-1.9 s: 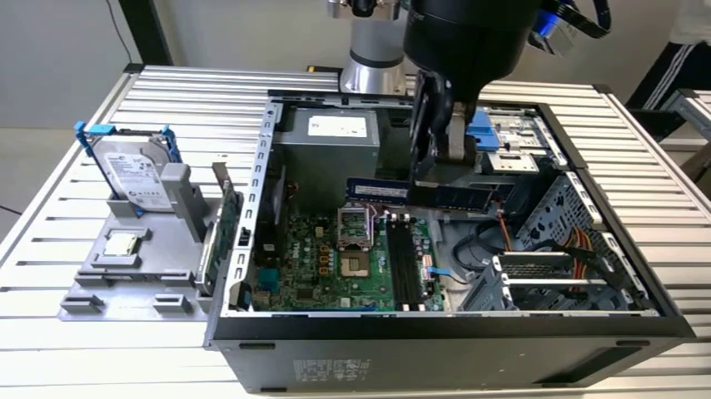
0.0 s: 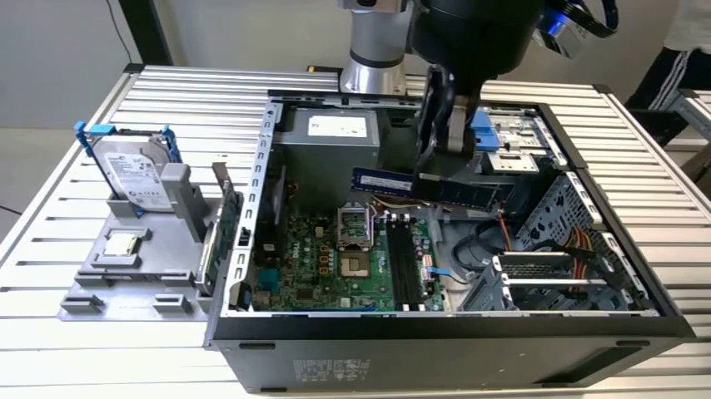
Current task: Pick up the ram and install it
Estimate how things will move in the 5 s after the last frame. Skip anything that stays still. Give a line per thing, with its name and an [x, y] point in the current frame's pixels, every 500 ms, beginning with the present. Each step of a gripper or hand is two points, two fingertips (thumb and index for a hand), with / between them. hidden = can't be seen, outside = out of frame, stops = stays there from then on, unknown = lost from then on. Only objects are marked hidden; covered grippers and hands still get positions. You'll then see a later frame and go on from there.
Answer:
blue RAM stick: [424, 190] [427, 185] [430, 181] [433, 177] [436, 173] [437, 170] [436, 166] [435, 162] [434, 159] stops
gripper: [423, 189]/[423, 189] [434, 184]/[434, 184] [437, 180]/[437, 180] [437, 178]/[437, 178] [436, 175]/[436, 175] [435, 171]/[435, 171] [435, 169]/[435, 169] [434, 165]/[434, 165] [433, 159]/[433, 159] stops

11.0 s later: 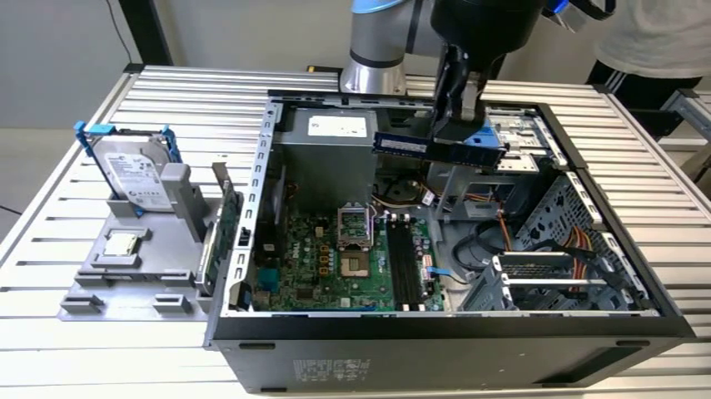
human hand: outside outside outside outside outside outside outside outside [630, 54]/[617, 65] [670, 20]/[660, 27] [678, 25]/[674, 40]

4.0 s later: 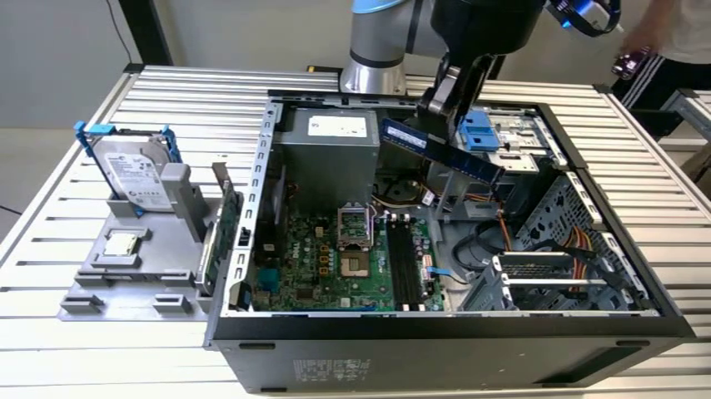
human hand: [630, 54]/[617, 65] [670, 20]/[660, 27] [678, 25]/[674, 40] [680, 33]/[678, 52] [676, 44]/[667, 62] [674, 51]/[661, 68] [674, 51]/[662, 69] [685, 53]/[676, 68] [687, 56]/[685, 70] [684, 58]/[691, 74] [686, 59]/[690, 73]

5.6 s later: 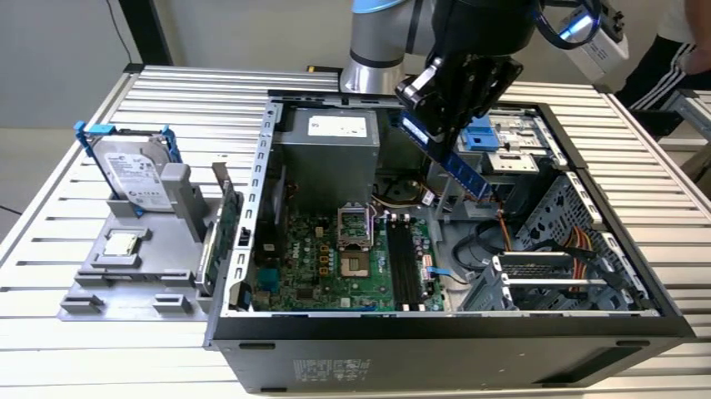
human hand: [688, 60]/[689, 72] [686, 58]/[688, 70] [685, 56]/[686, 68] [683, 54]/[682, 66] [682, 52]/[677, 63] stops

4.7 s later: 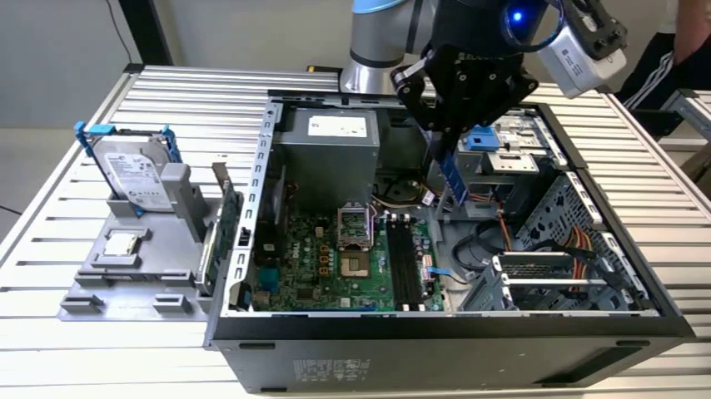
blue RAM stick: [442, 156] [442, 156] [442, 156] [442, 156] [441, 156] [441, 156] [445, 159] [453, 162] [459, 165] stops
human hand: [683, 50]/[677, 63] [682, 51]/[675, 65] [680, 53]/[674, 68] [676, 47]/[674, 61] [671, 40]/[674, 51] outside outside outside outside outside outside
gripper: [441, 154]/[441, 154] [441, 154]/[441, 154] [441, 154]/[441, 154] [441, 155]/[441, 155] [441, 155]/[441, 155] [441, 155]/[441, 155] [441, 157]/[441, 157] [450, 162]/[450, 162] [463, 165]/[463, 165] stops

